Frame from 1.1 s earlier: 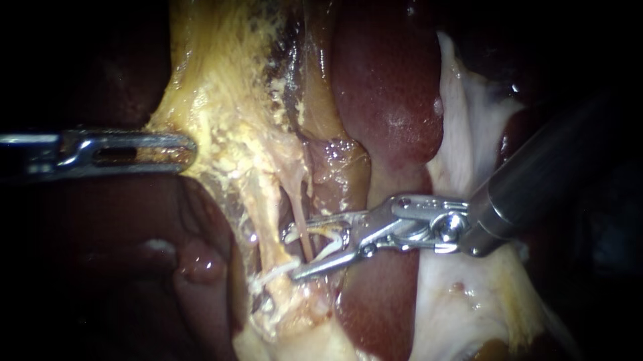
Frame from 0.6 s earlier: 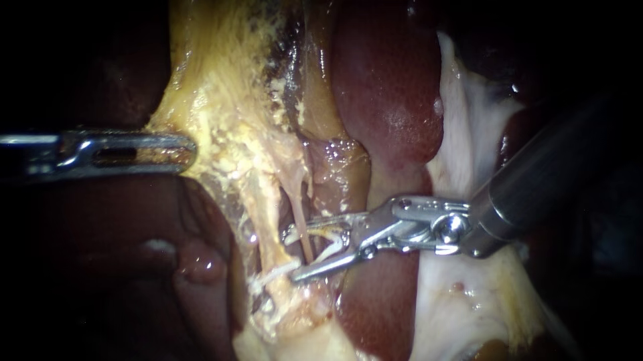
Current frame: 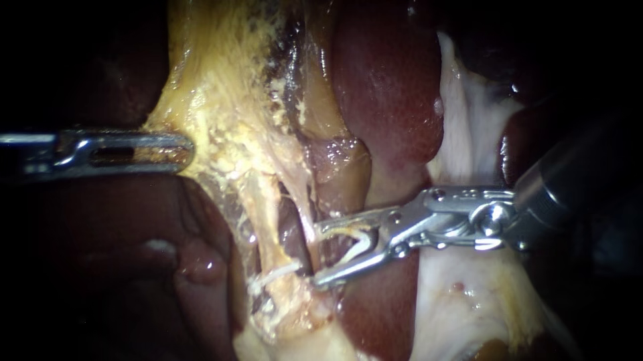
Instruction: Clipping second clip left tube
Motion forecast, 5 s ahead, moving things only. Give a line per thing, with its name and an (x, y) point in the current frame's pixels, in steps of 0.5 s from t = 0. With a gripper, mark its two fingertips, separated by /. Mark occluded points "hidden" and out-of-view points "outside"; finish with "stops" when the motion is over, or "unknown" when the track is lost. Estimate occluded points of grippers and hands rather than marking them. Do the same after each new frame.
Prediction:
white surgical clip: (343, 248) (346, 242) (349, 236) (353, 231) (326, 240) (302, 251) (288, 267) (274, 284) (259, 281) (255, 278) (261, 273)
right gripper: (312, 228)/(312, 283) (315, 222)/(314, 276) (318, 217)/(316, 270) (321, 212)/(318, 264) (297, 222)/(293, 272) (275, 234)/(271, 281) (261, 251)/(260, 300) (247, 269)/(248, 319) (229, 267)/(236, 314) (224, 272)/(227, 304) (233, 272)/(237, 286)

